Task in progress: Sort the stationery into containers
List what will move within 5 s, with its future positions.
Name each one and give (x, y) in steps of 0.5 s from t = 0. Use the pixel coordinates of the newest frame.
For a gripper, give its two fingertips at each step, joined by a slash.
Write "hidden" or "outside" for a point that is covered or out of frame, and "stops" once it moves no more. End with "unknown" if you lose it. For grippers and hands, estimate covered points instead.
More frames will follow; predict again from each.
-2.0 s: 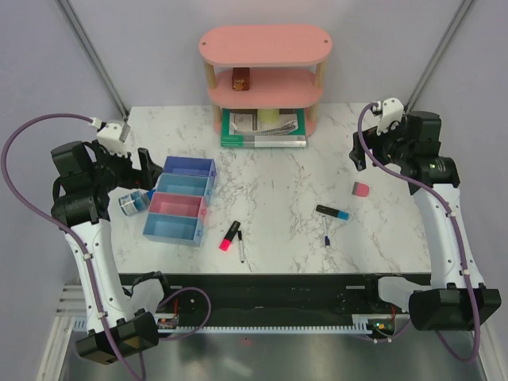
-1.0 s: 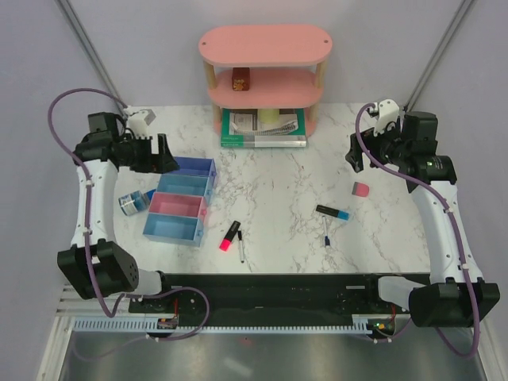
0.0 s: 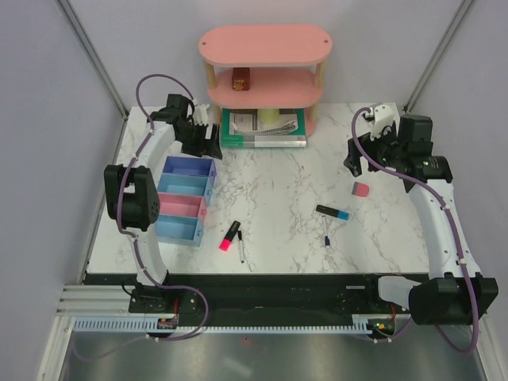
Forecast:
four-compartment organizer tray: (180, 200) (181, 199) (197, 193) (215, 193) (223, 194) stops
robot's left gripper: (203, 155)/(222, 157) (212, 162)/(230, 164) (235, 163)/(251, 168) (262, 177)/(276, 185) (271, 186)/(282, 197) (279, 169)/(289, 184) (207, 136)/(228, 146) (185, 162)/(207, 167) (182, 183)/(203, 186) (182, 186)/(202, 189) (196, 193)/(215, 197)
robot's right gripper: (345, 162)/(370, 150) (345, 163)/(369, 151) (345, 163)/(369, 151) (345, 163)/(369, 151) (345, 162)/(369, 150) (342, 162)/(366, 150) (311, 164)/(331, 152) (273, 168)/(288, 154) (264, 168)/(279, 153) (259, 177)/(274, 161) (261, 176)/(277, 161)

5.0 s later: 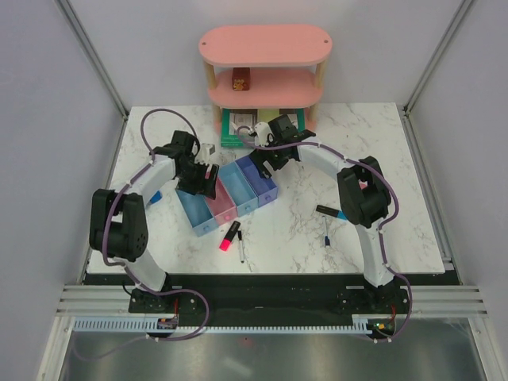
four-compartment organizer tray: (227, 194) (239, 190) (252, 184) (262, 182) (269, 179) (272, 174) stops
robot's left gripper: (196, 193)/(215, 197) (211, 186)/(229, 192) (227, 178)/(244, 185) (240, 173)/(256, 182) (245, 173)/(261, 183) (247, 166)/(264, 176) (247, 165)/(264, 175) (250, 153)/(267, 164) (217, 149)/(237, 161) (181, 183)/(201, 198) (180, 183)/(201, 198)
robot's right gripper: (261, 176)/(277, 161) (266, 180)/(281, 164) (281, 176)/(299, 162) (292, 170)/(312, 157) (297, 164)/(317, 152) (298, 157)/(319, 145) (299, 156)/(319, 144) (296, 148)/(317, 135) (307, 149)/(329, 133) (346, 178)/(366, 159) (358, 194)/(374, 178)

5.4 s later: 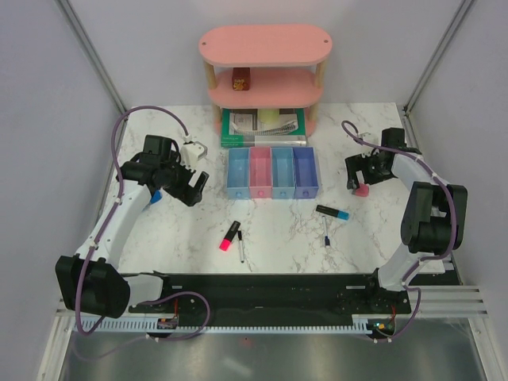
pink eraser: (360, 190) (360, 190) (361, 189) (359, 185) (351, 167) hidden (306, 162) (306, 162) (304, 167) stops
robot's left gripper: (180, 184)/(201, 198) (180, 184)/(201, 198) (181, 185)/(202, 200) (182, 186)/(202, 200) (184, 189)/(204, 203) (185, 189)/(204, 204) (185, 190)/(204, 205) (185, 191)/(204, 206) (186, 192)/(205, 207) (190, 199)/(208, 213) (180, 199)/(199, 214)
robot's right gripper: (349, 187)/(370, 180) (351, 191)/(375, 191) (354, 189)/(373, 190) (353, 191)/(368, 191) (346, 170)/(361, 167) (313, 153)/(328, 148) (303, 163)/(316, 157) (300, 165)/(314, 158) (299, 166)/(314, 158) (299, 169)/(314, 159) (307, 172)/(324, 155)

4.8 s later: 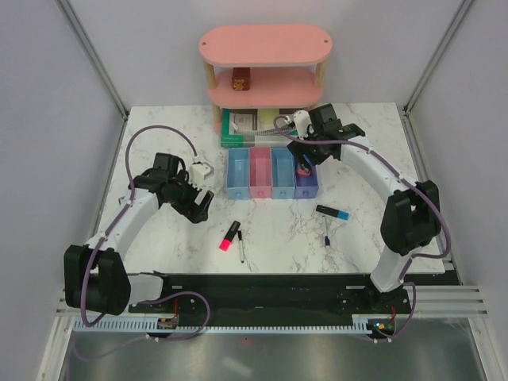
blue eraser: hidden (152, 196) (152, 196) hidden (150, 195) hidden (265, 163) hidden hidden hidden hidden
robot's left gripper: (189, 203)/(206, 217) (160, 185)/(177, 202) (153, 183)/(164, 201) (149, 188)/(157, 202) (156, 190)/(160, 198) (224, 162)/(226, 173) (286, 169)/(287, 179) (310, 179)/(311, 190) (314, 172)/(315, 182) (307, 178)/(309, 187) (306, 171)/(309, 188)
robot's right gripper: (302, 167)/(318, 154) (309, 181)/(326, 162) (312, 181)/(331, 161) (314, 180)/(333, 160) (317, 177)/(336, 158) (339, 167)/(362, 154) (355, 173)/(379, 165) (358, 178)/(383, 172) (361, 180)/(385, 175) (360, 182)/(384, 177) (359, 183)/(382, 178)

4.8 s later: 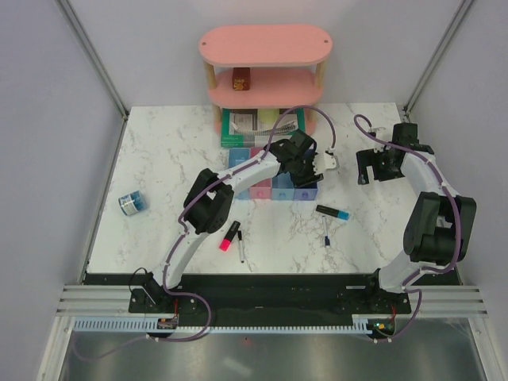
black highlighter with blue cap: (333, 212) (333, 212) (333, 212) (333, 212) (333, 212) (332, 200) (332, 175) (314, 146) (289, 146) (282, 146) (282, 161)
black highlighter with pink cap: (229, 236) (229, 236) (229, 236) (229, 236) (229, 236) (229, 236) (229, 236) (229, 236) (230, 235) (226, 228) (225, 226)
robot's left gripper: (307, 176)/(309, 188) (306, 169)/(310, 187) (305, 138)/(313, 161) (234, 153)/(248, 173) (202, 176)/(219, 194) (205, 203)/(220, 221) (212, 223)/(224, 242) (218, 226)/(230, 244) (223, 223)/(233, 240) (224, 224)/(229, 232) (226, 228)/(227, 229)
robot's right gripper: (359, 182)/(383, 178) (357, 186)/(381, 181) (352, 202)/(373, 192) (339, 212)/(354, 195) (338, 221)/(349, 204) (342, 217)/(345, 213) (344, 191)/(347, 185) (316, 154)/(320, 150) (287, 160)/(290, 158) (282, 156)/(285, 154) (283, 173)/(287, 171)

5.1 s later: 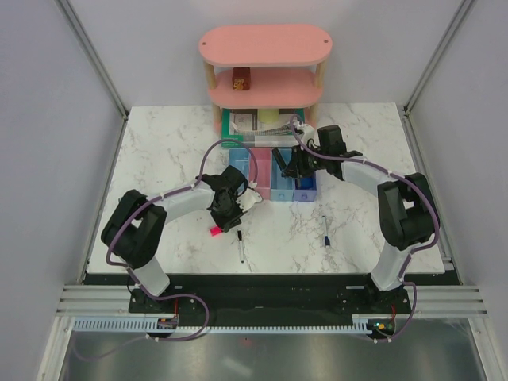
black highlighter with blue cap: (282, 163) (277, 173) (275, 179) stops
black highlighter with pink cap: (225, 225) (242, 206) (251, 172) (284, 160) (289, 171) (286, 177) stops
robot's left gripper: (226, 228)/(227, 229) (242, 204)/(244, 207) (253, 171)/(256, 174) (285, 161)/(287, 163) (289, 173)/(292, 174) (287, 171)/(295, 175) (286, 168)/(298, 175) (274, 152)/(288, 164) (237, 212)/(248, 227) (238, 219)/(246, 236) (238, 227)/(247, 242)
robot's right gripper: (284, 174)/(287, 173) (279, 179)/(287, 175) (285, 174)/(296, 167) (324, 162)/(342, 152) (328, 209)/(340, 197) (322, 229)/(332, 216) (321, 239)/(329, 225) (321, 241)/(327, 229) (321, 234)/(323, 231) (323, 226)/(324, 224) (327, 191)/(328, 189)

